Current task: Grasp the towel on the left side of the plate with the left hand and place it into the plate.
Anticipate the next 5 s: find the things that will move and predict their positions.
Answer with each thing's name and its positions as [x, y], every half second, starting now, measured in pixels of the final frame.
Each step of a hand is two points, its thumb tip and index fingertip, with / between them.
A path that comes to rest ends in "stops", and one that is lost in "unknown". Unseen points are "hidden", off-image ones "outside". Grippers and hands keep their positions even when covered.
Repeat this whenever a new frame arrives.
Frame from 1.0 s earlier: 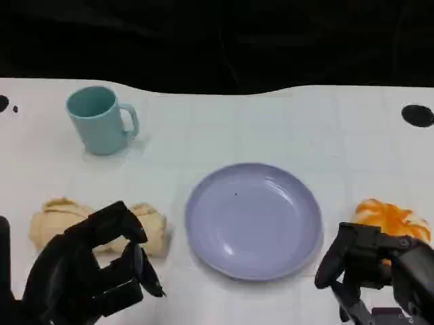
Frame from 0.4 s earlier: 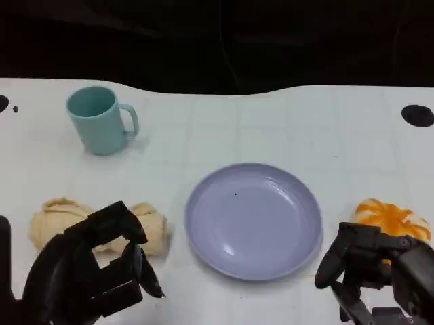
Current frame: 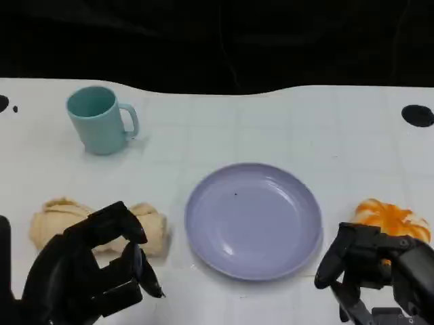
rolled beige towel: [98, 229] [98, 229] [98, 229] [98, 229] [101, 227] [104, 213] [132, 191] [196, 183] [239, 209] [249, 219] [250, 207]
left robot hand: [160, 295]/[144, 240] [154, 254]/[151, 200] [150, 259]/[148, 176] [124, 255]/[127, 188] [114, 250]/[125, 198] [114, 234]/[126, 191] [140, 214]/[150, 167] [199, 209]/[217, 158] [240, 230]/[261, 178] [250, 232]/[269, 171] [237, 221]/[252, 144]
right robot hand: [344, 320]/[319, 284] [340, 322]/[314, 288] [336, 319]/[311, 285] [336, 320]/[311, 286] [337, 321]/[312, 287] [338, 322]/[312, 288] [337, 323]/[311, 288] [336, 323]/[309, 290] stops

